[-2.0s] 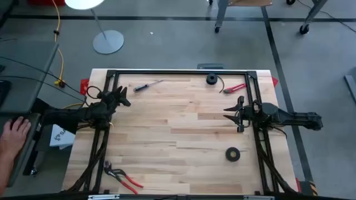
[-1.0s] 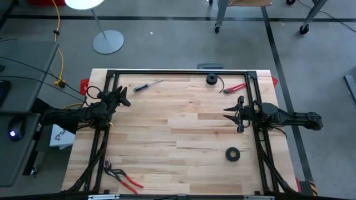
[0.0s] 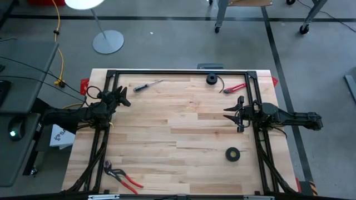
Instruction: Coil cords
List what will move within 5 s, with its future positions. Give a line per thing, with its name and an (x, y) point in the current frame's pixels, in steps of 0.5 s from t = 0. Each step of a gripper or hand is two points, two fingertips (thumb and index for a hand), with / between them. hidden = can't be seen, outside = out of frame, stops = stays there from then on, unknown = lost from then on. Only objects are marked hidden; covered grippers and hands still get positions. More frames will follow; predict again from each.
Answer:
black wire spool: (212, 79) (212, 79) (212, 79) (212, 79) (212, 79) (212, 79) (212, 79) (212, 79) (212, 79) (210, 81) (206, 86)
hand on the right: outside outside outside outside outside outside outside outside (228, 187)/(237, 184) (223, 182)/(233, 178) outside
robot's left gripper: (122, 86)/(126, 87) (131, 89)/(132, 89) (150, 85)/(152, 87) (174, 115)/(174, 117) (184, 90)/(185, 92) (162, 57)/(163, 59) (161, 58)/(161, 59) (162, 73)/(162, 73) (162, 79)/(162, 79) stops
robot's right gripper: (223, 115)/(223, 110) (223, 115)/(223, 110) (223, 115)/(223, 110) (223, 115)/(223, 110) (224, 105)/(226, 101) (226, 102)/(228, 98) (242, 73)/(243, 72) (219, 71)/(219, 71) (212, 68)/(212, 68) (211, 75)/(211, 75) (206, 92)/(206, 92)

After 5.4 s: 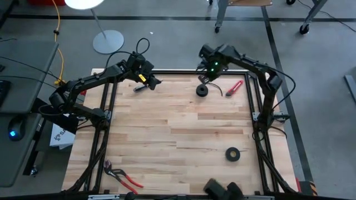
black wire spool: (202, 91) (202, 91) (202, 91) (200, 87) (198, 84) (187, 71) (176, 68) (177, 63) (177, 63) (178, 62) (177, 60)
thin black cord: (215, 87) (215, 87) (215, 87) (214, 87) (212, 87) (192, 77) (182, 77) stops
robot's left gripper: (160, 83)/(160, 83) (160, 83)/(160, 83) (160, 83)/(160, 83) (161, 84)/(161, 84) (165, 70)/(165, 70) (165, 68)/(165, 69) (165, 69)/(163, 76) (172, 76)/(171, 81) (172, 73)/(171, 79) (170, 78)/(169, 82) (170, 69)/(169, 74)
robot's right gripper: (209, 82)/(209, 82) (202, 87)/(205, 86) (203, 89)/(206, 87) (200, 93)/(202, 91) (200, 89)/(200, 89) (189, 72)/(189, 72) (180, 70)/(180, 70) (181, 66)/(181, 66) stops

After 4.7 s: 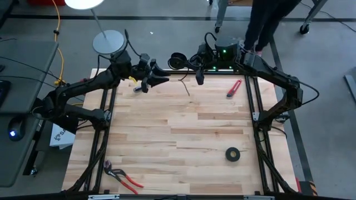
black wire spool: (178, 61) (176, 60) (175, 62) (175, 63) (174, 65) (174, 67) (175, 77) (175, 77) (176, 74) (175, 88) (175, 85)
thin black cord: (184, 80) (182, 78) (182, 80) (182, 82) (181, 84) (182, 85) (181, 93) (181, 94) (183, 92) (186, 83) (186, 84)
robot's left gripper: (170, 75)/(169, 79) (170, 69)/(169, 73) (169, 66)/(168, 71) (169, 66)/(168, 71) (168, 68)/(168, 69) (168, 70)/(168, 70) (170, 80)/(170, 80) (169, 79)/(169, 79) (170, 76)/(170, 76) (169, 90)/(169, 90) (172, 73)/(172, 73)
robot's right gripper: (182, 64)/(182, 64) (181, 63)/(181, 63) (181, 65)/(181, 65) (180, 66)/(180, 66) (180, 68)/(180, 68) (187, 62)/(187, 60) (200, 78)/(201, 73) (187, 86)/(187, 82) (184, 83)/(185, 79) (189, 80)/(189, 80) (182, 85)/(182, 85)

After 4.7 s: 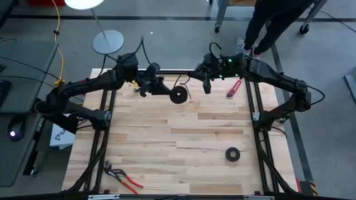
black wire spool: (179, 95) (172, 78) (169, 71) (171, 74) (173, 73) (172, 73) (173, 81) (189, 96) (185, 101) (179, 104) (179, 104)
thin black cord: (185, 83) (187, 84) (189, 90) (188, 97) (186, 95) (185, 95) (187, 92) (189, 86) (201, 95) (200, 113) (204, 119)
robot's left gripper: (172, 94)/(172, 94) (168, 67)/(168, 67) (163, 72)/(163, 72) (165, 79)/(165, 79) (167, 74)/(167, 74) (167, 75)/(167, 75) (161, 82)/(161, 84) (158, 91)/(159, 95) (168, 98)/(168, 103) (166, 110)/(166, 113) (169, 98)/(171, 101)
robot's right gripper: (188, 74)/(188, 74) (189, 93)/(189, 93) (199, 88)/(199, 85) (190, 83)/(191, 76) (181, 82)/(182, 76) (181, 78)/(181, 75) (189, 76)/(189, 76) (194, 67)/(194, 67) (213, 84)/(213, 84) (216, 111)/(216, 110) (201, 105)/(205, 100)

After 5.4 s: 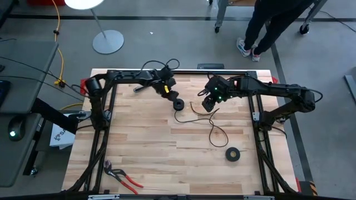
black wire spool: (179, 104) (179, 105) (179, 105) (176, 88) (172, 71) (166, 68) (160, 69) (161, 70) (172, 70) (169, 71) (164, 84)
thin black cord: (207, 124) (207, 124) (207, 124) (202, 119) (197, 113) (194, 112) (192, 111) (191, 111) (193, 111) (193, 111) (195, 113)
robot's left gripper: (173, 101)/(176, 102) (172, 101)/(176, 101) (175, 105)/(178, 105) (178, 97)/(178, 97) (169, 74)/(169, 74) (165, 66)/(165, 66) (153, 72)/(153, 72) (159, 76)/(159, 76) (167, 72)/(167, 72) (166, 71)/(166, 71) (157, 92)/(157, 92)
robot's right gripper: (202, 103)/(207, 98) (202, 105)/(207, 100) (202, 105)/(207, 100) (200, 102)/(203, 96) (187, 91)/(190, 84) (173, 89)/(176, 82) (173, 87)/(177, 81) (172, 91)/(176, 85) (173, 94)/(176, 88) (176, 91)/(177, 90) (189, 94)/(189, 94)

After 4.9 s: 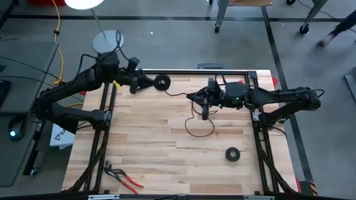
black wire spool: (162, 82) (174, 91) (184, 92) (184, 69) (182, 67) (177, 66) (173, 64) (172, 65) (172, 66) (176, 67) (177, 67)
thin black cord: (195, 113) (197, 113) (199, 113) (198, 110) (196, 109) (193, 106) (190, 103) stops
robot's left gripper: (158, 85)/(158, 85) (164, 105)/(164, 105) (180, 92)/(180, 92) (178, 68)/(178, 68) (176, 68)/(176, 68) (170, 68)/(170, 68) (166, 67)/(166, 67) (167, 70)/(167, 70) (168, 69)/(168, 69) (172, 71)/(172, 71) (171, 70)/(171, 70)
robot's right gripper: (187, 95)/(187, 95) (186, 86)/(186, 86) (182, 84)/(182, 84) (183, 84)/(183, 84) (183, 86)/(183, 86) (181, 92)/(181, 88) (178, 93)/(180, 87) (172, 90)/(175, 84) (170, 91)/(173, 85) stops

